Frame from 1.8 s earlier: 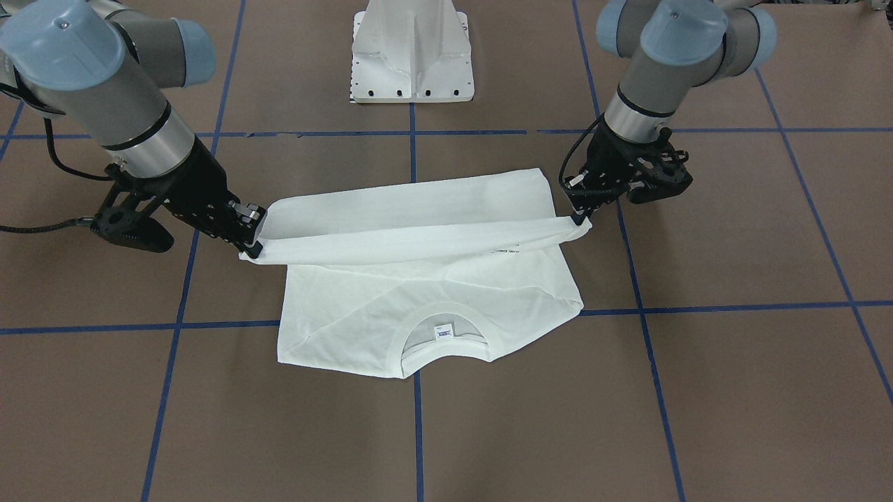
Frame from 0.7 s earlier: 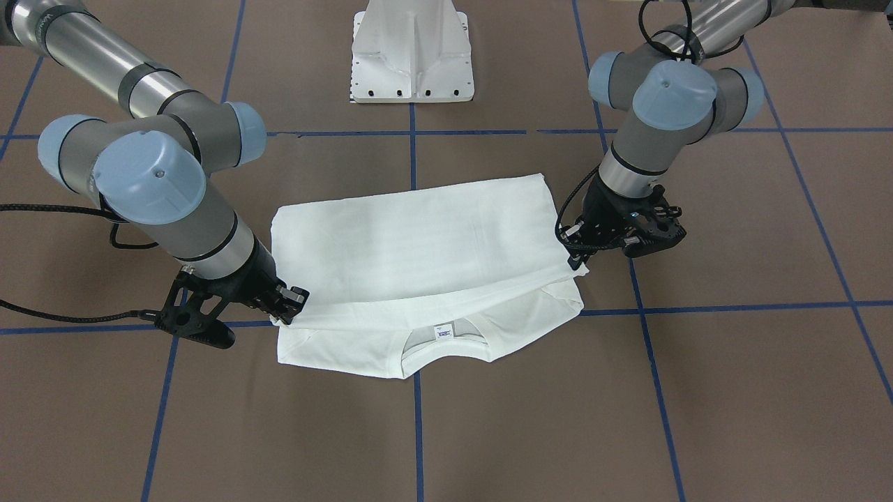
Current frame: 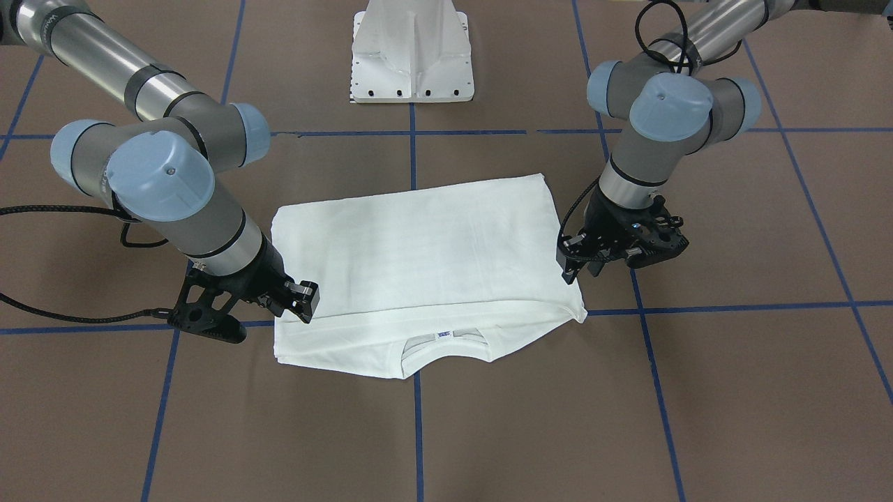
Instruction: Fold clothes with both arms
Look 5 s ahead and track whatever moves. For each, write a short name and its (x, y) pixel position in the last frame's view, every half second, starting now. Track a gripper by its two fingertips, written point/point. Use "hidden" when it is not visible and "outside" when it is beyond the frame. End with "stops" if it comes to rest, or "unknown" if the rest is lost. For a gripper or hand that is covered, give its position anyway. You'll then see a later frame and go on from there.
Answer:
white T-shirt: (420, 272) (420, 272) (420, 272) (420, 272) (420, 272) (379, 261) (333, 249) (297, 202) (293, 194) stops
robot's left gripper: (586, 275)/(570, 280) (598, 266)/(562, 275) (597, 259)/(560, 267) (597, 257)/(560, 266) (597, 257)/(560, 266) (596, 259)/(559, 267) (594, 260)/(556, 268) (597, 263)/(559, 271) (589, 260)/(550, 267) (529, 213)/(485, 219) (474, 164)/(436, 172)
robot's right gripper: (307, 317)/(285, 312) (287, 279)/(238, 271) (292, 235)/(245, 230) (304, 221)/(262, 218) (291, 220)/(284, 219) (257, 222)/(256, 222) (201, 175)/(200, 175) (217, 80)/(217, 80) (248, 67)/(230, 68) (256, 110)/(211, 111) (228, 137)/(182, 137)

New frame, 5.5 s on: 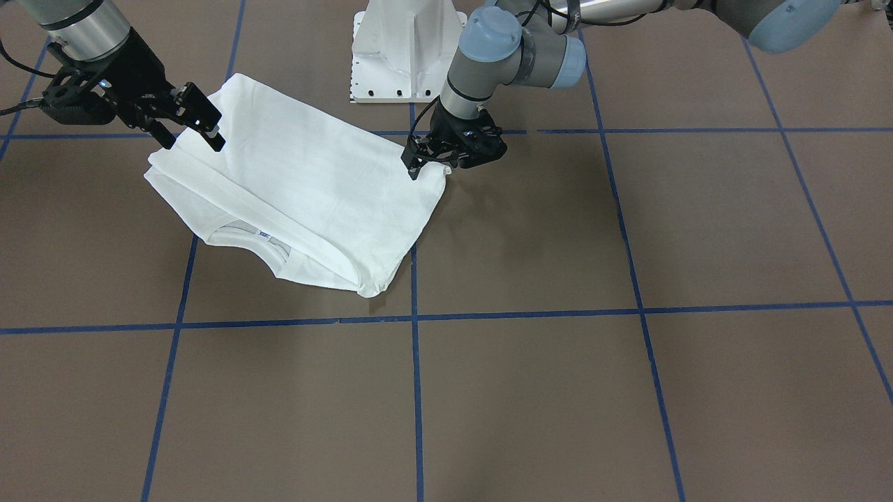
white T-shirt: (296, 192) (296, 192) (296, 192) (296, 192) (311, 204) (345, 231) (379, 258) (402, 280) (408, 297) (414, 313) (417, 323)
robot's left gripper: (450, 166)/(413, 177) (449, 170)/(414, 180) (451, 170)/(416, 180) (451, 169)/(421, 178) (432, 169)/(430, 169) (462, 194)/(461, 194) (514, 275)/(512, 275) (507, 370)/(505, 370) (507, 417)/(503, 418) (545, 431)/(508, 438) (581, 377)/(530, 382)
robot's right gripper: (221, 149)/(175, 147) (220, 149)/(175, 147) (220, 150)/(175, 148) (220, 150)/(174, 148) (218, 151)/(173, 148) (220, 151)/(174, 149) (232, 159)/(186, 158) (238, 167)/(192, 166) (238, 173)/(191, 171) (248, 189)/(201, 187) (286, 240)/(232, 236)

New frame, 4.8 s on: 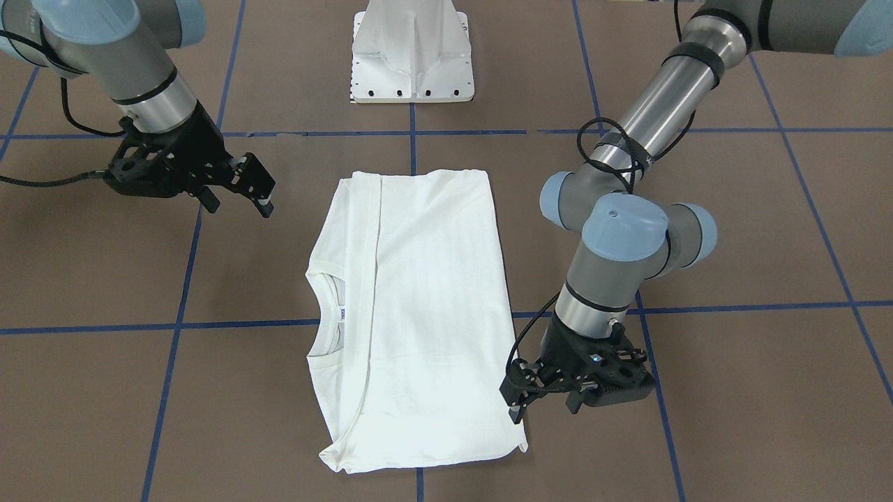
robot's left gripper: (569, 409)/(516, 417) (603, 327)/(555, 328) (630, 276)/(585, 274) (635, 269)/(591, 267) (635, 269)/(590, 267) (632, 270)/(587, 268) (630, 270)/(585, 268) (627, 270)/(583, 267) (624, 270)/(579, 267) stops
robot's right gripper: (270, 216)/(220, 213) (326, 285)/(269, 279) (382, 326)/(326, 319) (381, 356)/(327, 350) (377, 372)/(323, 368) (365, 379)/(311, 376) (346, 391)/(290, 388) (310, 408)/(251, 408) (313, 404)/(251, 407) (365, 347)/(306, 349) (381, 239)/(328, 245)

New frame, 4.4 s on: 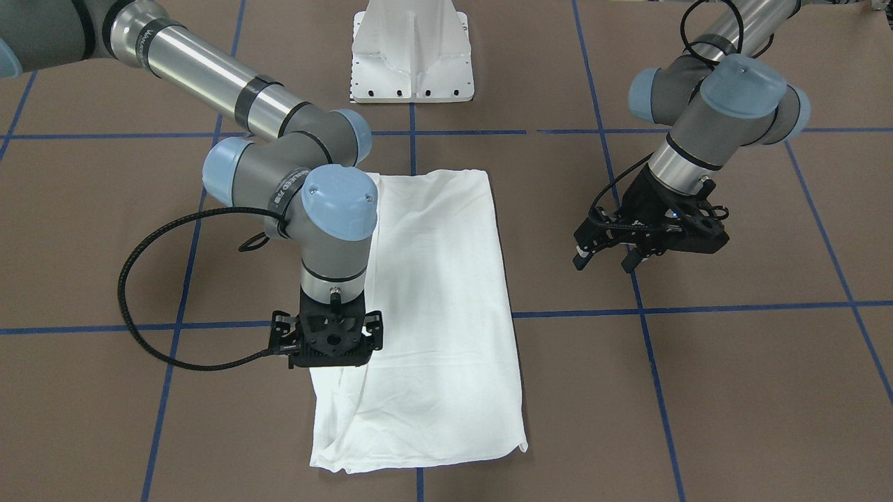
robot's right gripper: (352, 363)/(292, 365) (380, 264)/(326, 269) (394, 188)/(347, 195) (393, 184)/(348, 191) (389, 191)/(345, 197) (385, 194)/(341, 200) (380, 195)/(337, 200) (375, 197)/(332, 203) (364, 203)/(320, 208) (321, 208)/(274, 214) (307, 214)/(256, 220)

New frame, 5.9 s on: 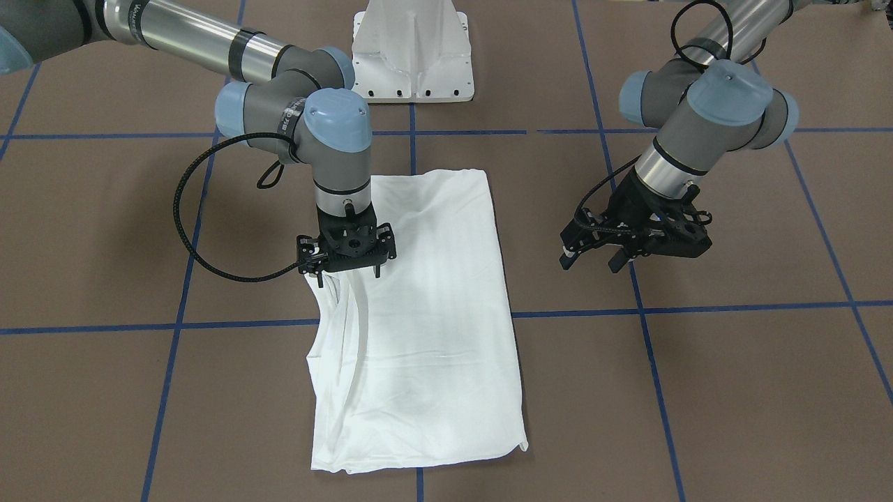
robot's left gripper: (609, 270)/(564, 266) (608, 270)/(563, 267) (604, 270)/(558, 266) (596, 264)/(551, 259) (544, 213)/(505, 212) (499, 163)/(463, 169) (491, 162)/(457, 171) (492, 168)/(461, 177) (491, 173)/(464, 182) (482, 174)/(462, 180) (484, 179)/(465, 185)
robot's right gripper: (373, 276)/(322, 285) (351, 296)/(300, 304) (302, 312)/(248, 321) (294, 290)/(237, 301) (302, 240)/(247, 250) (295, 211)/(240, 220) stops

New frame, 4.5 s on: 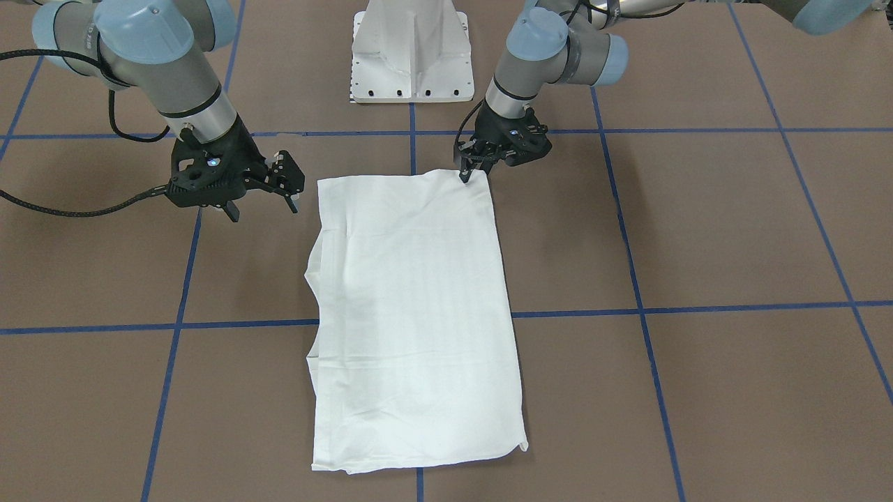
robot's right gripper: (295, 210)/(240, 218) (294, 211)/(240, 219) (294, 212)/(239, 220) (293, 213)/(238, 221) (293, 213)/(238, 221) (294, 213)/(240, 220) (327, 199)/(277, 199) (362, 180)/(318, 169) (365, 179)/(324, 163) (361, 189)/(321, 172) (362, 196)/(323, 179)

